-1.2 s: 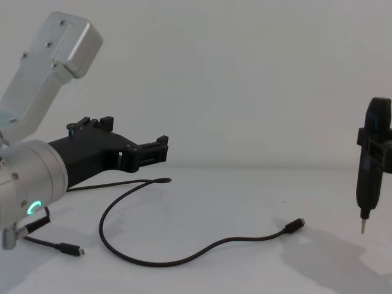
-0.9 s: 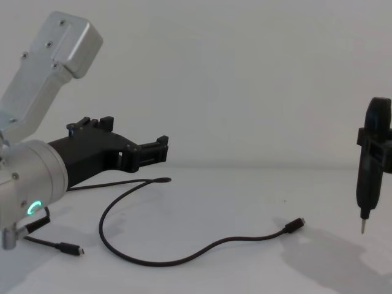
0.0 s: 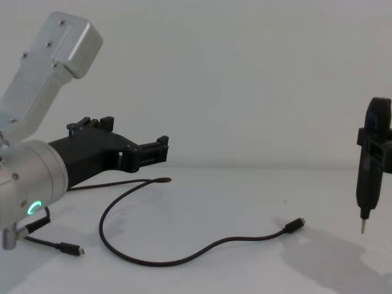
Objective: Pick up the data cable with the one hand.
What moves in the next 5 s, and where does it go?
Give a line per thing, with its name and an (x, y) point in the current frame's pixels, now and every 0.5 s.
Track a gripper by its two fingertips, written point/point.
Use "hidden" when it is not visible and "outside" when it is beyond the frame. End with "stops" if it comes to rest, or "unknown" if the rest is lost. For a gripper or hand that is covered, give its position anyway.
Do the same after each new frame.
left gripper: (164, 142)/(108, 123) (190, 148)/(136, 126) (212, 158)/(161, 131) (211, 180)/(169, 146) (206, 200)/(173, 162) (219, 220)/(190, 181) (227, 235)/(197, 197) (234, 235)/(203, 201) (238, 237)/(205, 206) (239, 240)/(207, 208) (239, 241)/(208, 209)

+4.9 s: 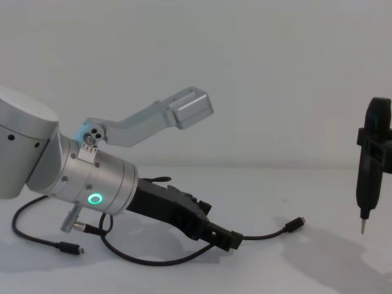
black data cable: (137, 224) (137, 224) (137, 223) (135, 220) (134, 217) (134, 212) (142, 200) (150, 188) (154, 182) stops
black electric screwdriver: (372, 159) (372, 159) (372, 159) (372, 155) (371, 151) (372, 139) (379, 97) (386, 55) (387, 40) (384, 43) (383, 46)
left gripper: (239, 241)/(208, 209) (239, 243)/(209, 211) (233, 237)/(214, 218) (230, 230)/(217, 216) (228, 222)/(220, 213) (228, 211)/(224, 206) (239, 185)/(235, 179) (249, 159)/(245, 153) (254, 146)/(250, 140) (255, 144)/(251, 138) (255, 143)/(251, 137)
right gripper: (361, 137)/(380, 134) (361, 137)/(380, 134) (361, 137)/(380, 134) (361, 133)/(379, 130) (360, 129)/(379, 126) (362, 116)/(380, 114) (372, 68)/(384, 69) (382, 21)/(389, 25) (386, 3)/(391, 9) (386, 4)/(391, 11) (386, 8)/(391, 15)

